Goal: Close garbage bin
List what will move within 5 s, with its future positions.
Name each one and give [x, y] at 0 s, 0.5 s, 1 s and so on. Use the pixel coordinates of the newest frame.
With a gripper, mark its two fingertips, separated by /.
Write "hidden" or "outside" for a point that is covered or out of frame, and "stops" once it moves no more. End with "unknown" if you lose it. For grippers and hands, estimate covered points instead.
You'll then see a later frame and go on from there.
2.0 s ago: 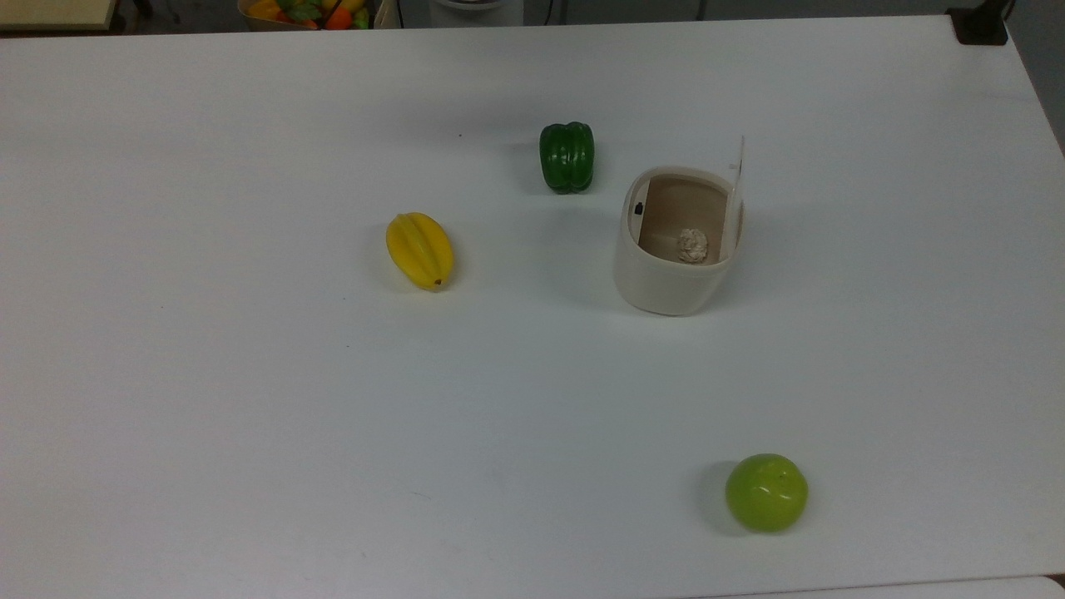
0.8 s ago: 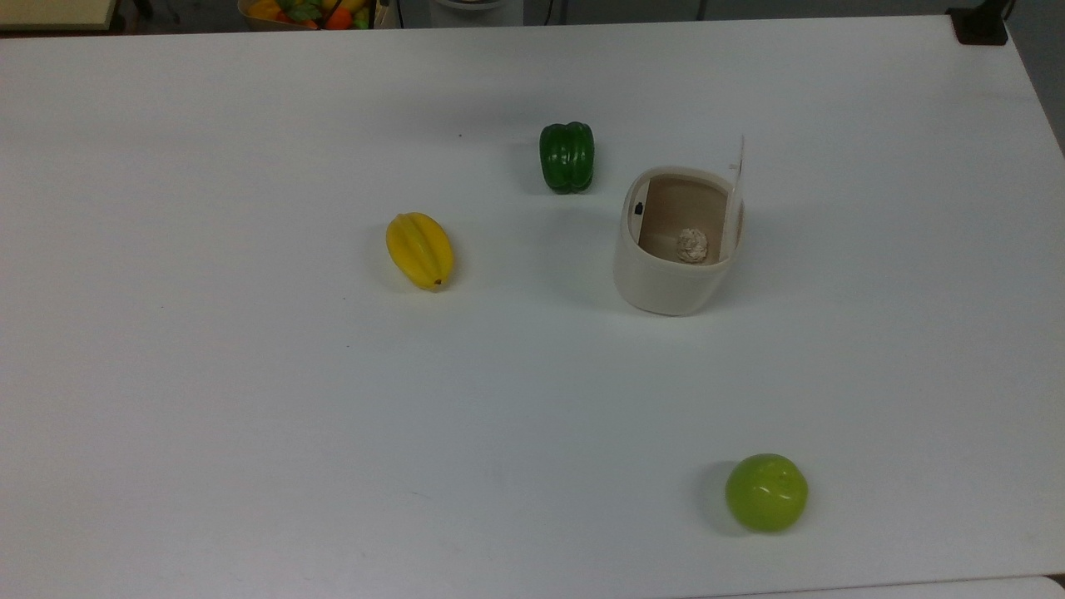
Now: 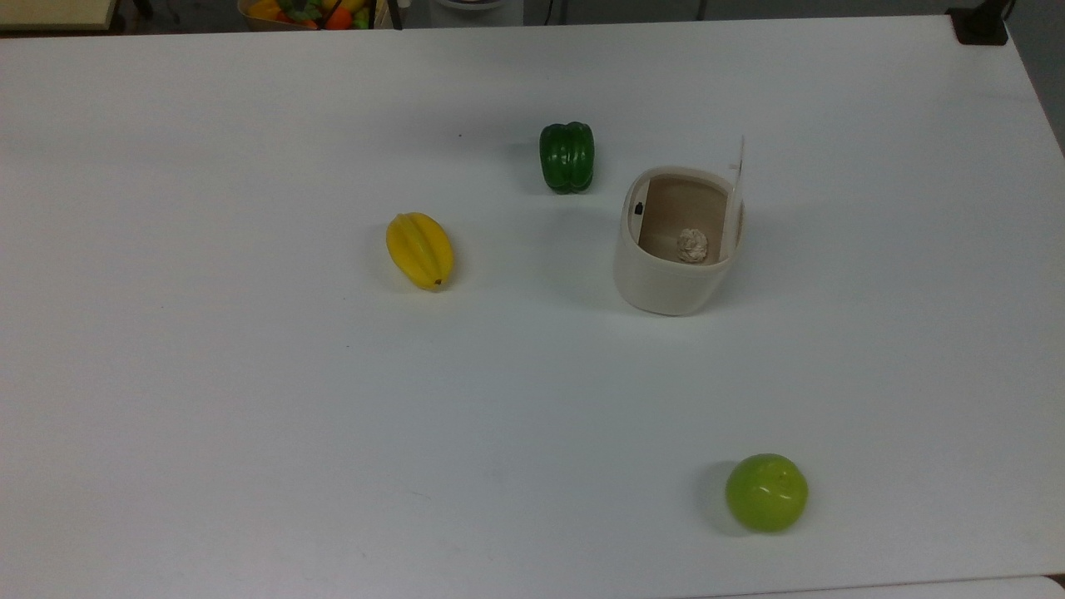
gripper: [314, 7]/[401, 23] [331, 20]/[395, 25] [358, 29]/[377, 30] [390, 33]/[393, 33] [424, 31]/[424, 31] [477, 36]/[478, 36] [542, 39]/[543, 38] [621, 94]/[622, 94] [654, 113]/[654, 113] [670, 129]/[671, 129] [715, 156]/[716, 155]

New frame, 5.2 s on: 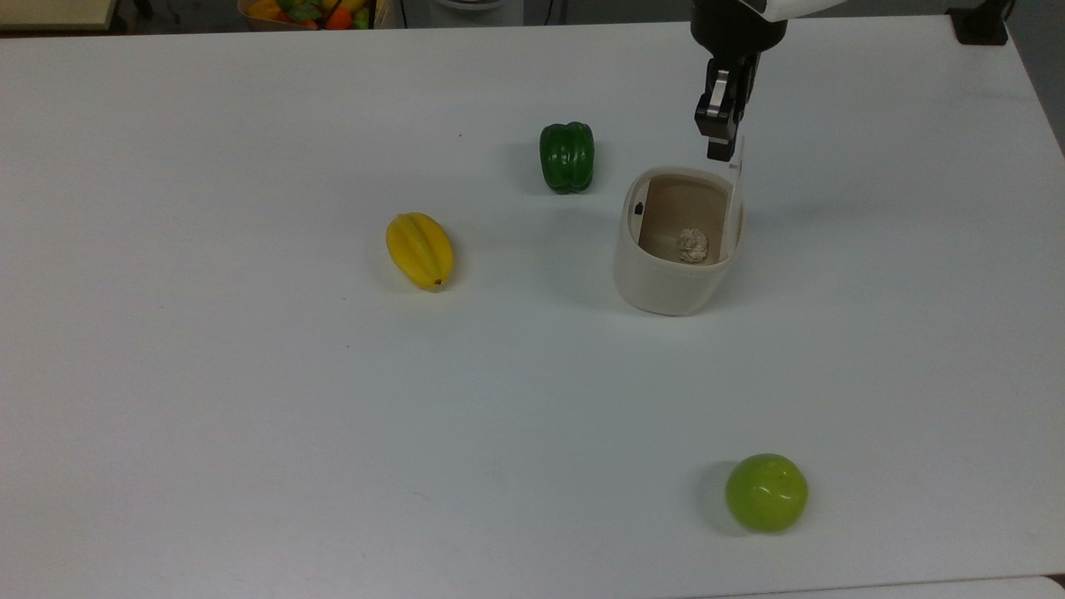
white garbage bin lid: [734, 201] [734, 201] [734, 201] [734, 201] [723, 202] [702, 206] [690, 211] stops
gripper: [721, 158]/[721, 157] [750, 151]/[750, 151] [773, 177]/[773, 177] [765, 193]/[766, 192] [738, 198]/[738, 198] [681, 201]/[681, 201] [656, 205]/[657, 204] [643, 211]/[644, 210] [640, 217]/[640, 217] [640, 217]/[640, 216] [612, 188]/[614, 186]

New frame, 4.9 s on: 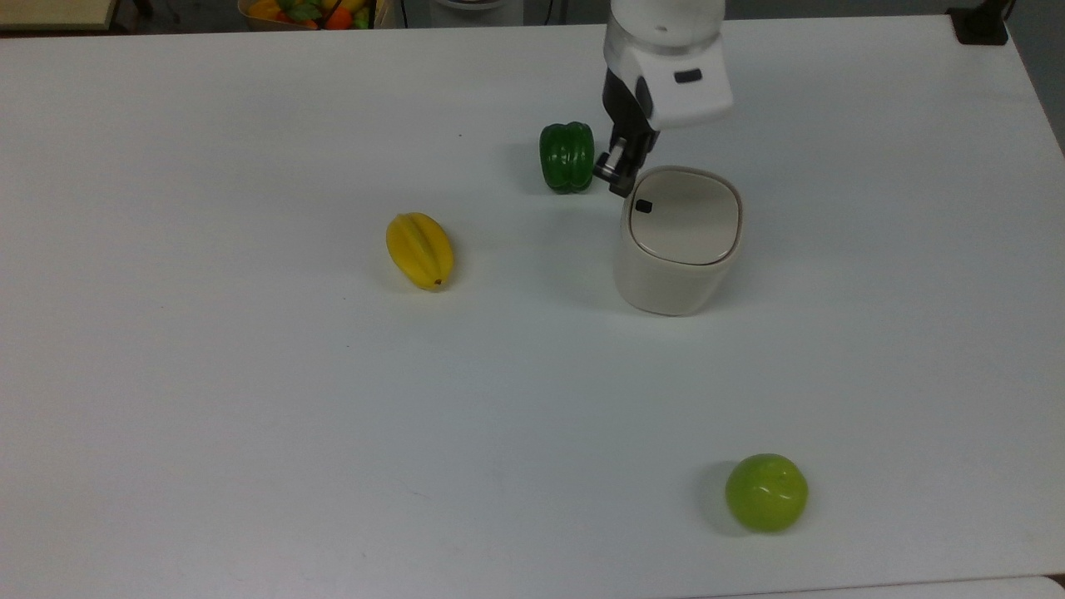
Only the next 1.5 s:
gripper: [622, 197]/[624, 195] [512, 139]/[521, 135] [422, 105]/[453, 103] [332, 67]/[416, 78]

